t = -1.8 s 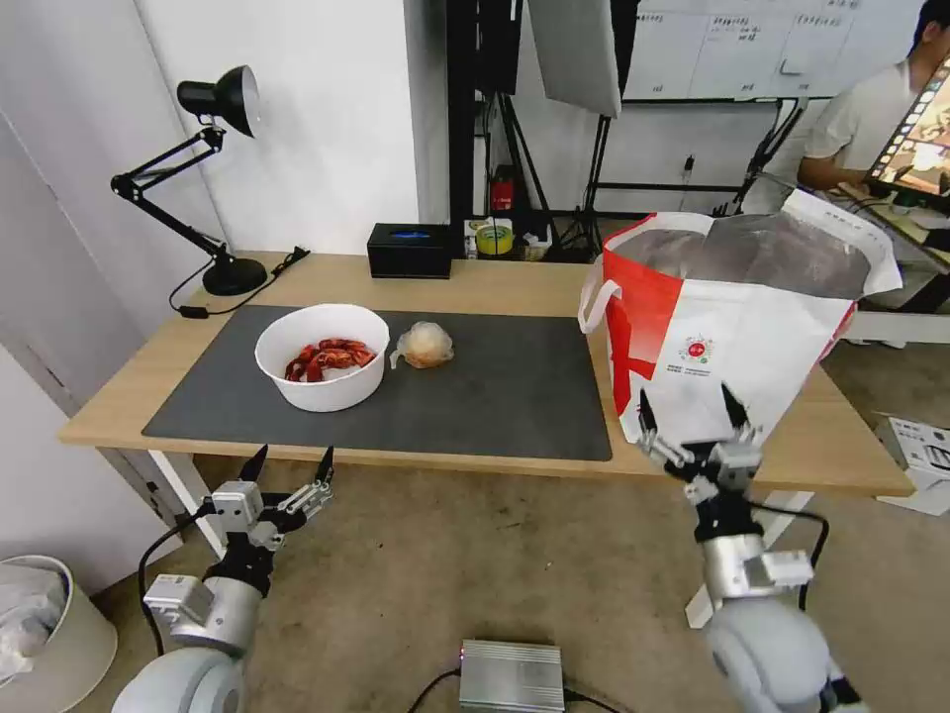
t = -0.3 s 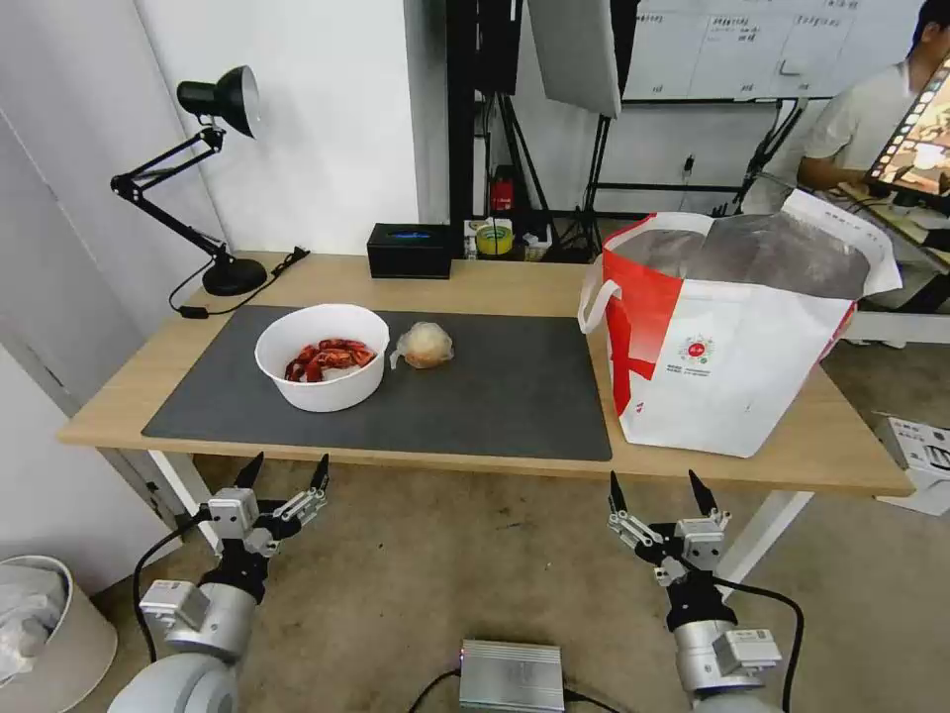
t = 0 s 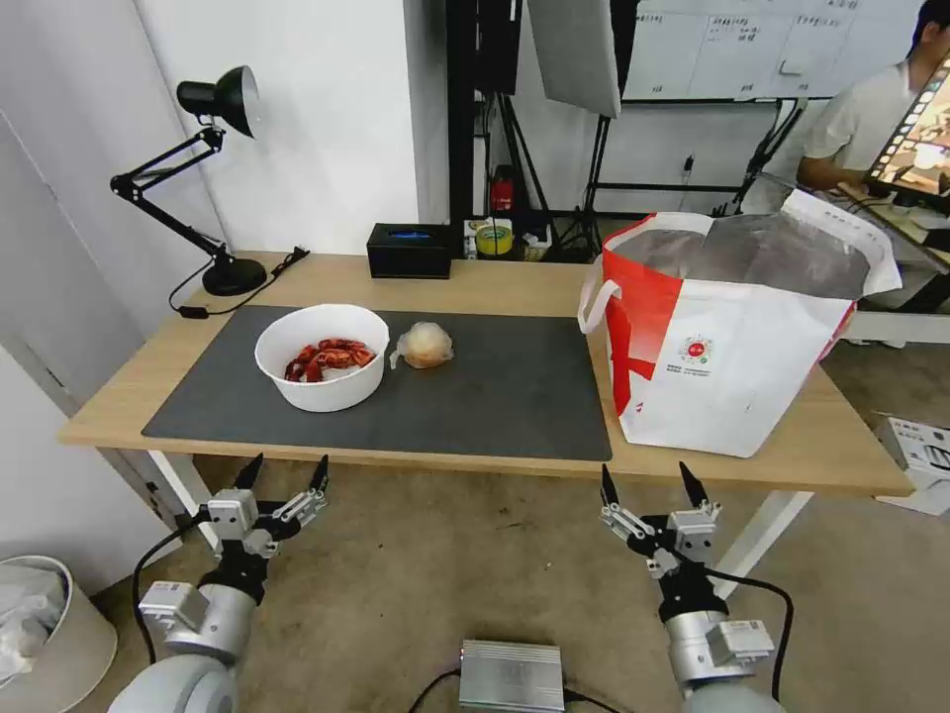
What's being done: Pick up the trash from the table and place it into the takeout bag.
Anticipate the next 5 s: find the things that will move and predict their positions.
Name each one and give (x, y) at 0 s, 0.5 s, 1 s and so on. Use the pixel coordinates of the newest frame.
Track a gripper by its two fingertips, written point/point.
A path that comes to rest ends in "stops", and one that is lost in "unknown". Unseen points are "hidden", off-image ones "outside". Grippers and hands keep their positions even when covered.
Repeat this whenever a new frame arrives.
small knotted plastic bag of food scraps: (425, 345) (425, 345) (425, 345) (425, 345) (425, 345) (425, 345) (425, 345) (425, 344) (426, 343) (436, 340) (457, 338)
robot's left gripper: (258, 458)/(326, 458) (256, 464)/(324, 463) (248, 466)/(318, 464) (241, 461)/(312, 458) (223, 462)/(295, 456) (226, 458)/(298, 453) (237, 457)/(306, 452) (244, 460)/(312, 455) (249, 461)/(316, 456) (238, 459)/(307, 453) (235, 458)/(304, 452)
robot's right gripper: (681, 466)/(606, 468) (635, 393)/(567, 401) (557, 330)/(495, 342) (527, 277)/(469, 288) (479, 270)/(426, 278) (453, 286)/(403, 298) (448, 308)/(401, 324) (455, 326)/(411, 342) (448, 336)/(416, 348) (440, 342)/(432, 345) (460, 335)/(457, 336)

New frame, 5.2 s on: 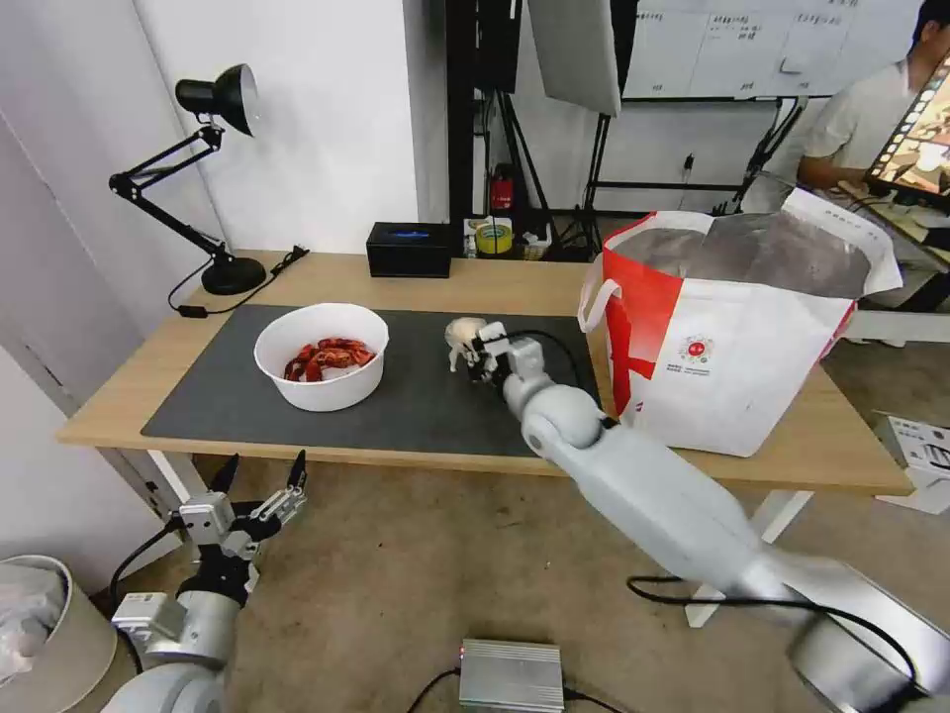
small knotted plastic bag of food scraps: (468, 337) (531, 373) (592, 394) (668, 397) (792, 309) (872, 153) (846, 163) (794, 215) hidden hidden hidden
robot's left gripper: (233, 459)/(302, 453) (241, 462)/(309, 457) (255, 465)/(323, 462) (266, 465)/(333, 465) (271, 465)/(338, 466) (276, 466)/(342, 467) (280, 465)/(346, 467) (276, 461)/(342, 462) (276, 460)/(342, 460) (274, 458)/(341, 458) (272, 465)/(339, 465)
robot's right gripper: (472, 340)/(468, 342) (537, 376)/(533, 377) (585, 406)/(581, 408) (655, 409)/(650, 410) (792, 287)/(787, 287) (858, 146)/(852, 146) (835, 136)/(829, 136) (773, 228)/(759, 226) (788, 244)/(737, 236) (791, 177)/(731, 167) (752, 196)/(672, 198)

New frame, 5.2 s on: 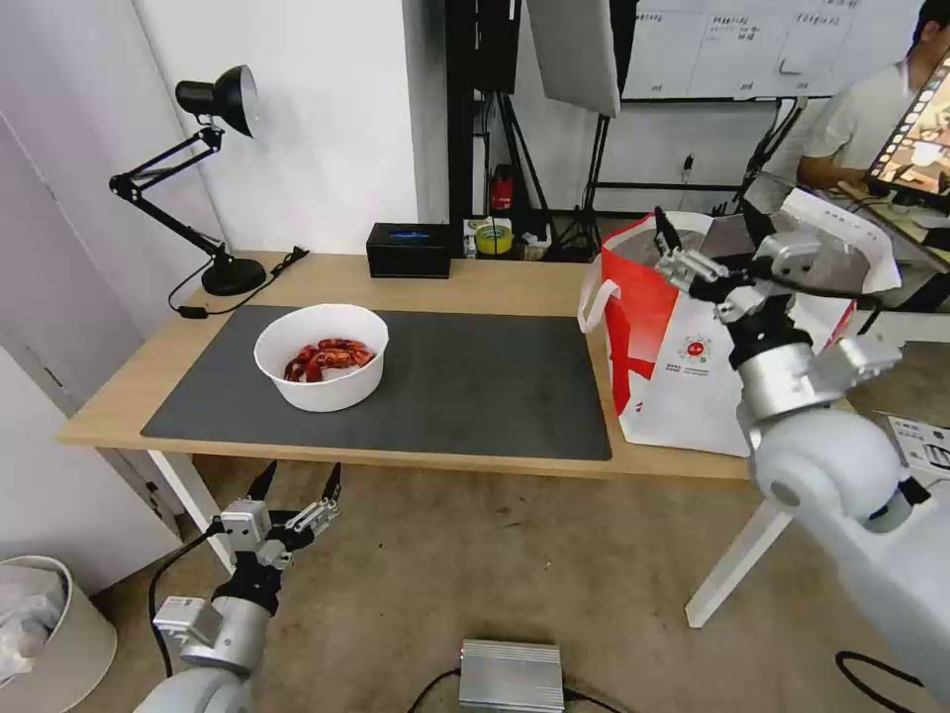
robot's left gripper: (271, 466)/(338, 465) (266, 461)/(333, 459) (267, 456)/(335, 455) (274, 453)/(341, 453) (269, 449)/(336, 449) (270, 452)/(337, 451) (248, 433)/(316, 435) (204, 384)/(271, 388) (217, 341)/(279, 348) (229, 321)/(284, 322) (271, 323)/(321, 323)
robot's right gripper: (742, 202)/(659, 210) (712, 309)/(632, 323) (727, 399)/(649, 401) (698, 451)/(622, 452) (683, 464)/(607, 467) stops

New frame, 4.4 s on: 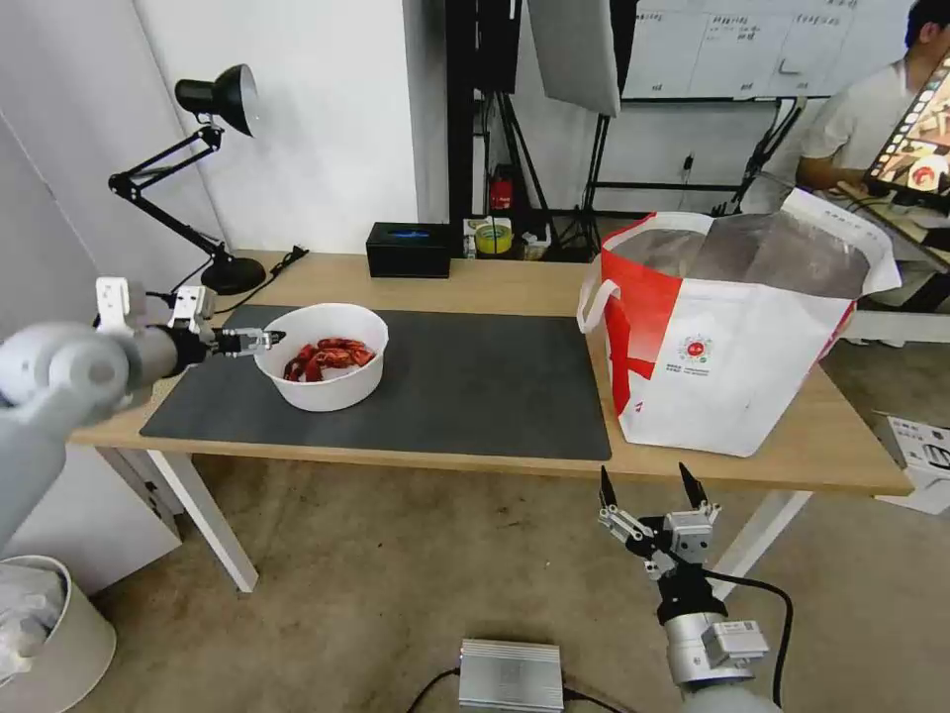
white bowl of crayfish shells: (322, 356) (317, 355) (311, 354) (309, 354) (309, 354) (309, 354) (313, 355) (317, 356) (330, 352) (365, 338) (443, 309)
robot's left gripper: (226, 329)/(283, 332) (267, 317)/(317, 315) (271, 323)/(321, 324) (250, 294)/(302, 295) (237, 321)/(288, 322) (238, 339)/(288, 341) (254, 342)/(288, 344) (277, 339)/(284, 340) (289, 331)/(289, 331) (317, 309)/(317, 309) (394, 279)/(394, 279)

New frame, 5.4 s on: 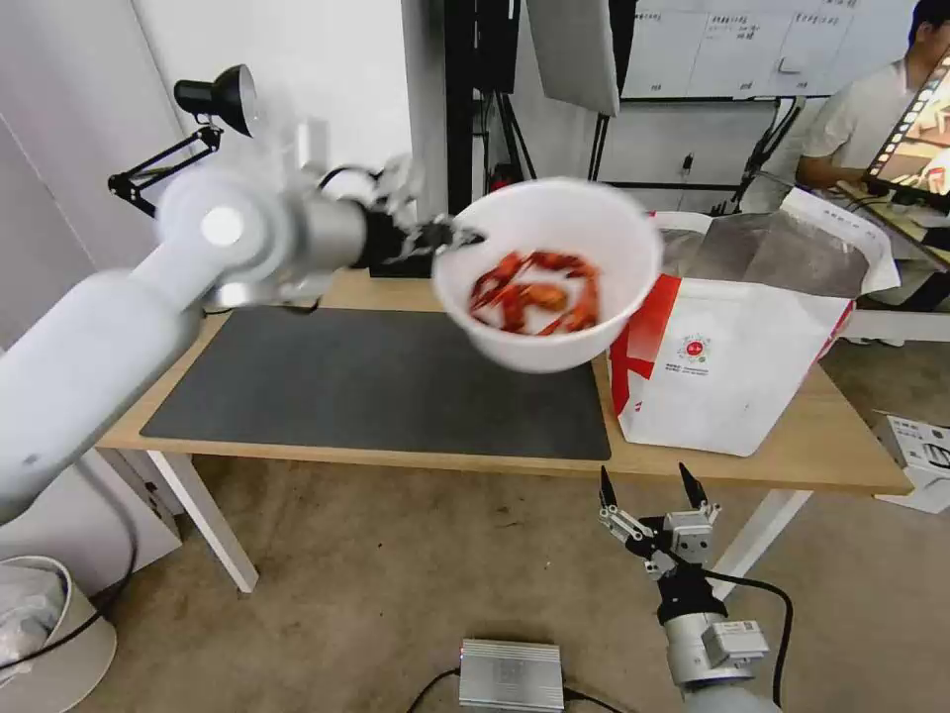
white bowl of crayfish shells: (548, 273) (707, 232) (796, 214) (824, 199) (786, 193) (744, 213) (716, 247) (714, 260) hidden (710, 307) (710, 305)
robot's left gripper: (506, 221)/(506, 221) (621, 188)/(621, 188) (701, 182)/(701, 182) (727, 171)/(727, 171) (687, 171)/(687, 171) (631, 213)/(632, 213) (633, 224)/(634, 224) (628, 231)/(654, 225) (615, 233)/(680, 218) (640, 192)/(718, 185) (517, 173)/(583, 187)

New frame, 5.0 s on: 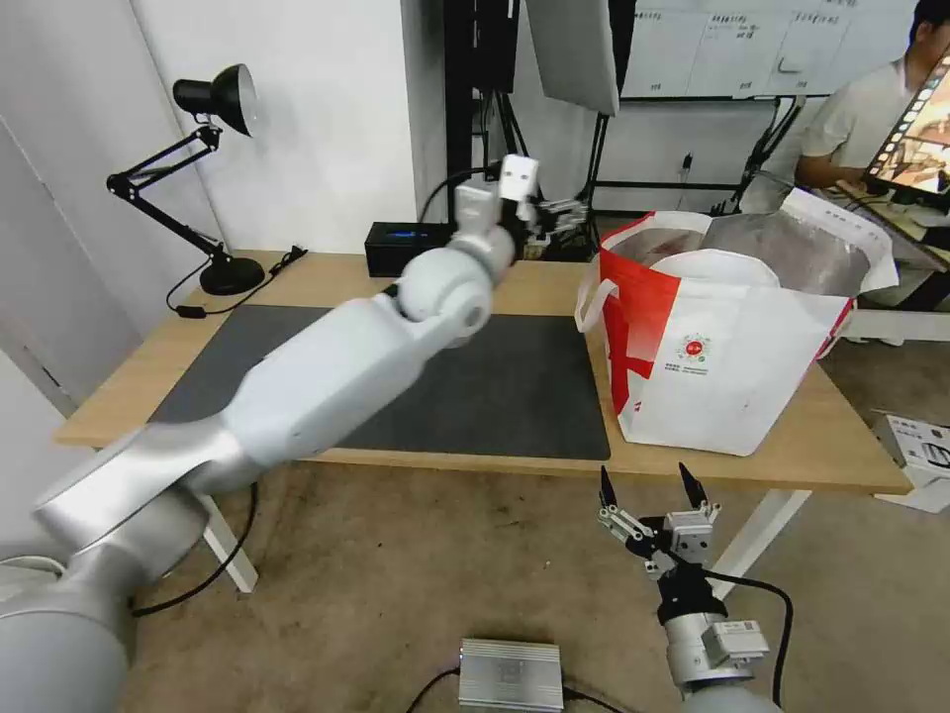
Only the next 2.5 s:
robot's left gripper: (517, 173)/(583, 187) (400, 236)/(461, 251) (321, 315)/(382, 327) (278, 369)/(344, 376) (256, 393)/(326, 402) (249, 414)/(321, 422)

